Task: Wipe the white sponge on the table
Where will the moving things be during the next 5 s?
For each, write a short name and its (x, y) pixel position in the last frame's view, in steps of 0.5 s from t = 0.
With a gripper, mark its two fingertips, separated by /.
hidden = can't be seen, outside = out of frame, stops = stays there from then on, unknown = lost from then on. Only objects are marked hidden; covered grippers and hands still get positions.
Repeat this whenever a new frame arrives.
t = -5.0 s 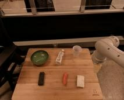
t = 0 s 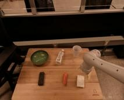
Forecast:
robot's right gripper: (88, 80)/(77, 70) (87, 80)/(77, 71) (87, 81)/(76, 72) (87, 84)/(74, 77) (86, 82)/(74, 75) (86, 83)/(75, 76) (86, 83)/(74, 76) (86, 82)/(74, 76) (86, 82)/(74, 75) (85, 81)/(75, 76) (81, 81)/(77, 79)

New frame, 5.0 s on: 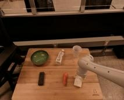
white sponge: (78, 81) (78, 80) (77, 79) (76, 78) (76, 76) (75, 75) (74, 74) (73, 73) (73, 72) (72, 71) (71, 69)
robot's right gripper: (81, 81)/(77, 79) (81, 81)/(79, 80) (81, 79)/(78, 77) (81, 77)/(77, 76) (80, 76)/(77, 75) (80, 75)/(76, 74) (77, 73)/(76, 73) (75, 71)/(74, 71) (74, 70)/(73, 69) (72, 69)/(71, 68) (72, 69)/(71, 68)

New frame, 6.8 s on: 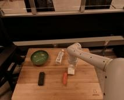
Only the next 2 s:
white sponge: (71, 69) (75, 69) (79, 72) (77, 76) (75, 80)
robot's right gripper: (72, 69)/(71, 68) (76, 68)/(75, 68) (80, 71)/(80, 71) (81, 77)/(81, 76) (77, 79)/(76, 79)

